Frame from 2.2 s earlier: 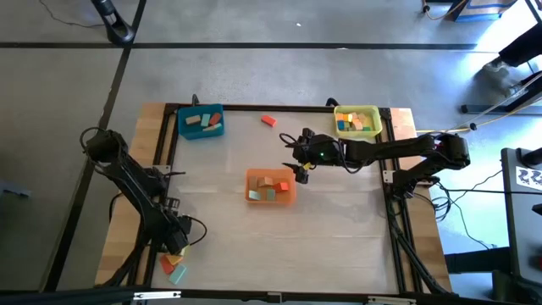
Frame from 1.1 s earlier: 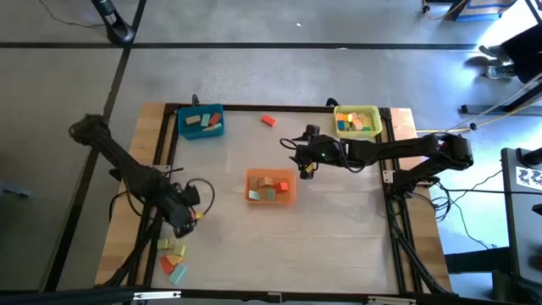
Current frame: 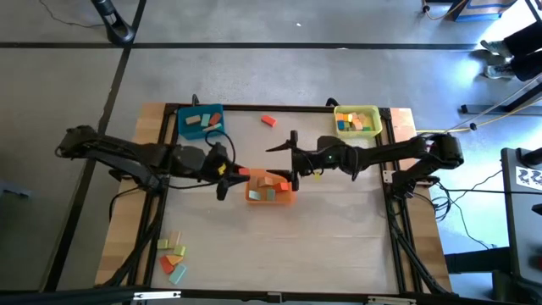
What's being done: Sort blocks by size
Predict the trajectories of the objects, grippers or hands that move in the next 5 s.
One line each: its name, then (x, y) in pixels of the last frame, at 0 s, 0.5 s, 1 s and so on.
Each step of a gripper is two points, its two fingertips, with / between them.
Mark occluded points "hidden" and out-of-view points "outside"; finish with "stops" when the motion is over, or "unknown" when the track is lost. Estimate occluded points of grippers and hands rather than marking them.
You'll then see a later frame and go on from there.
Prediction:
small red cube: (244, 172) (260, 168) hidden hidden (279, 149) (303, 123) hidden hidden (365, 123) (371, 125) (371, 125)
robot's left gripper: (247, 171)/(249, 176) (264, 166)/(265, 170) (271, 165)/(272, 170) (270, 161)/(272, 168) (245, 151)/(250, 161) (232, 154)/(238, 164) (234, 154)/(240, 163) (233, 153)/(240, 163) (234, 153)/(240, 163) (241, 162)/(244, 175) (220, 199)/(224, 210)
robot's right gripper: (266, 170)/(266, 151) (262, 177)/(262, 158) (261, 177)/(260, 164) (261, 173)/(261, 164) (271, 152)/(273, 144) (307, 118)/(310, 111) (343, 106)/(349, 101) (350, 115)/(358, 111) (340, 117)/(351, 109) (304, 142)/(310, 129) (298, 156)/(301, 141)

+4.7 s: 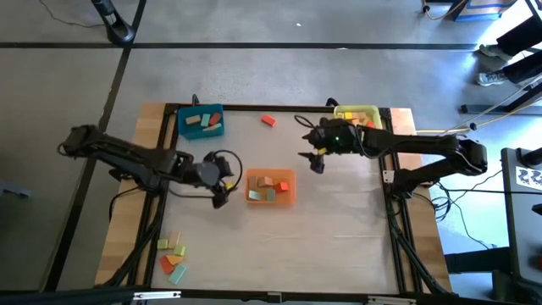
small yellow-green cube: (180, 250) (180, 250) (180, 250) hidden hidden hidden hidden hidden (253, 181) (258, 175) (261, 172)
robot's left gripper: (234, 175)/(237, 188) (210, 213)/(215, 224) (187, 239)/(197, 245) (173, 247)/(185, 252) (174, 247)/(186, 253) (178, 249)/(183, 252) (195, 239)/(200, 243) (223, 209)/(226, 213) (252, 183)/(254, 187) (259, 173)/(260, 177) (259, 171)/(261, 175)
robot's right gripper: (299, 153)/(303, 138) (298, 156)/(301, 141) (298, 156)/(301, 141) (298, 157)/(301, 141) (298, 157)/(301, 141) (298, 159)/(300, 143) (302, 160)/(304, 145) (297, 161)/(299, 145) (272, 180)/(270, 163) (259, 181)/(258, 163) (257, 178)/(257, 165)

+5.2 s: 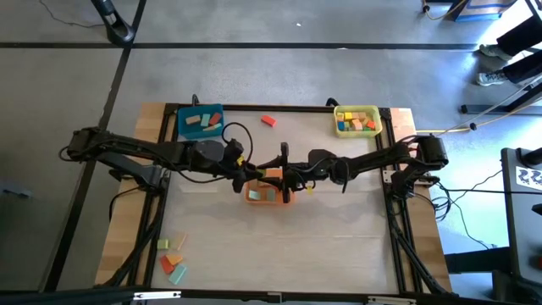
small yellow-green cube: (261, 172) (261, 171) (261, 169) (268, 162) (284, 146) (301, 129) hidden hidden hidden hidden (351, 119)
robot's left gripper: (259, 170)/(261, 174) (261, 169)/(262, 174) (261, 168)/(263, 172) (261, 166)/(263, 170) (259, 158)/(263, 166) (231, 148)/(238, 157) (227, 153)/(234, 161) (229, 155)/(236, 163) (229, 155)/(236, 164) (235, 153)/(240, 164) (238, 171)/(241, 183)
robot's right gripper: (257, 178)/(256, 167) (256, 179)/(256, 162) (254, 177)/(254, 164) (254, 175)/(255, 162) (256, 169)/(257, 160) (290, 138)/(293, 130) (333, 110)/(338, 105) (346, 117)/(352, 113) (345, 119)/(356, 113) (321, 123)/(329, 112) (291, 168)/(293, 152)

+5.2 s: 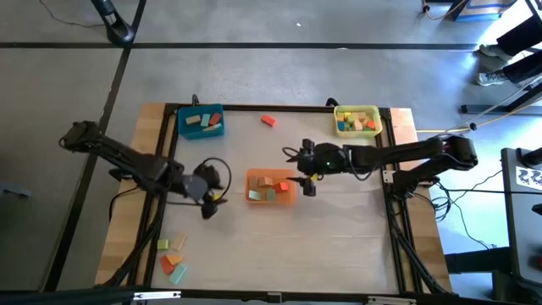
robot's left gripper: (224, 189)/(227, 200) (192, 222)/(198, 230) (176, 237)/(185, 244) (177, 236)/(187, 243) (180, 237)/(186, 243) (188, 238)/(193, 243) (216, 202)/(220, 206) (228, 163)/(232, 167) (213, 122)/(218, 125) (201, 112)/(207, 114) (200, 115)/(210, 119)
robot's right gripper: (287, 177)/(287, 161) (280, 180)/(280, 164) (279, 181)/(280, 165) (279, 181)/(280, 165) (280, 181)/(280, 165) (284, 174)/(286, 159) (291, 167)/(294, 152) stops

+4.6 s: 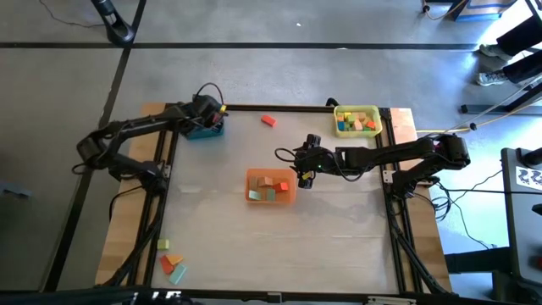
red rectangular block: (268, 120) (268, 120) (268, 120) (268, 120) (268, 120) (268, 120) (268, 120) (275, 121) (289, 129) (308, 143) (313, 146)
robot's left gripper: (200, 113)/(206, 115) (202, 113)/(213, 118) (216, 115)/(226, 122) (220, 118)/(230, 125) (220, 118)/(230, 125) (222, 116)/(232, 123) (223, 115)/(233, 122) (223, 115)/(233, 122) (223, 115)/(233, 122) (229, 121)/(238, 128) (237, 134)/(245, 143)
robot's right gripper: (290, 165)/(293, 150) (291, 160)/(295, 146) (286, 132)/(293, 121) (280, 125)/(286, 114) (273, 123)/(279, 114) (271, 125)/(273, 120) (271, 123)/(271, 123) (277, 120)/(277, 120) (297, 134)/(297, 134) (317, 147)/(317, 147) (319, 145)/(323, 140)

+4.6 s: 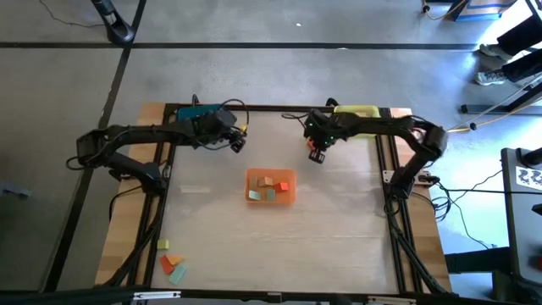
red rectangular block: (313, 146) (313, 146) (313, 147) (311, 147) (290, 151) (279, 169) (279, 174) (279, 175) (279, 177) (243, 150) hidden
robot's left gripper: (231, 124)/(240, 131) (237, 136)/(245, 145) (237, 139)/(245, 148) (237, 139)/(245, 148) (253, 141)/(257, 154) (273, 158)/(272, 172) (280, 171)/(277, 184) (281, 174)/(279, 179) (278, 176)/(278, 178) (245, 149)/(246, 152) (210, 125)/(212, 127)
robot's right gripper: (317, 146)/(317, 146) (317, 148)/(323, 141) (313, 152)/(320, 144) (312, 150)/(315, 145) (290, 156)/(291, 150) (281, 174)/(281, 168) (280, 178)/(279, 173) (281, 181)/(280, 175) (286, 179)/(283, 170) (292, 155)/(294, 143) (289, 157)/(292, 145)

